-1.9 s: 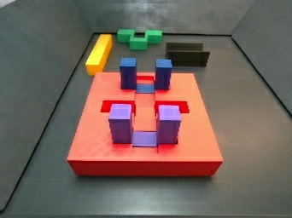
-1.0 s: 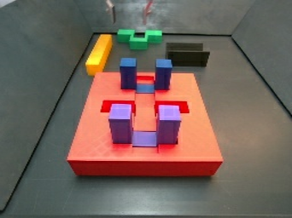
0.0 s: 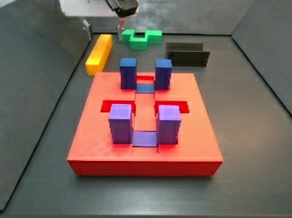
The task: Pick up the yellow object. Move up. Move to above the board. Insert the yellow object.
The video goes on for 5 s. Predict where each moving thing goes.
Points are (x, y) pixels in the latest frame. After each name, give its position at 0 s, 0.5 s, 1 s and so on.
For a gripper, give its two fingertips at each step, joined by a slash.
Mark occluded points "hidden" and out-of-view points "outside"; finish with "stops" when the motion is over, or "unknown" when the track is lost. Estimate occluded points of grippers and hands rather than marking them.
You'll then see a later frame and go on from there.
yellow rectangular bar: (99, 54) (99, 54) (99, 54) (99, 54) (99, 54) (98, 54) (97, 54) (96, 55) (95, 56) (93, 41) hidden
gripper: (119, 38)/(92, 38) (114, 45)/(88, 45) (113, 48)/(87, 48) (111, 53)/(86, 53) (112, 54)/(87, 54) (106, 55)/(91, 55) (104, 55)/(93, 54) (104, 56)/(92, 56) (102, 56)/(91, 55) (100, 41)/(88, 40) outside

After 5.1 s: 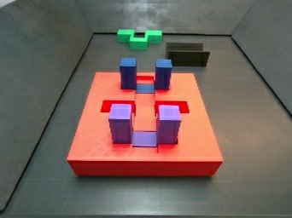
yellow rectangular bar: hidden hidden hidden hidden hidden hidden (147, 35) (148, 58) (147, 72) (146, 81) (145, 91)
gripper: outside outside outside outside outside outside (164, 29)/(137, 29) (158, 56)/(135, 56) (157, 70)/(134, 70) (155, 79)/(133, 78) (157, 86)/(136, 85)

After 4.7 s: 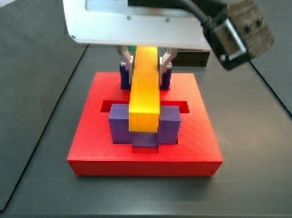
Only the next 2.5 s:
yellow rectangular bar: (146, 85) (145, 95) (145, 103) (145, 107) (145, 109) (147, 110)
gripper: (156, 82)/(134, 81) (155, 89)/(134, 88) (154, 100)/(134, 98) (153, 105)/(134, 103) (153, 105)/(134, 103) (155, 106)/(136, 105)

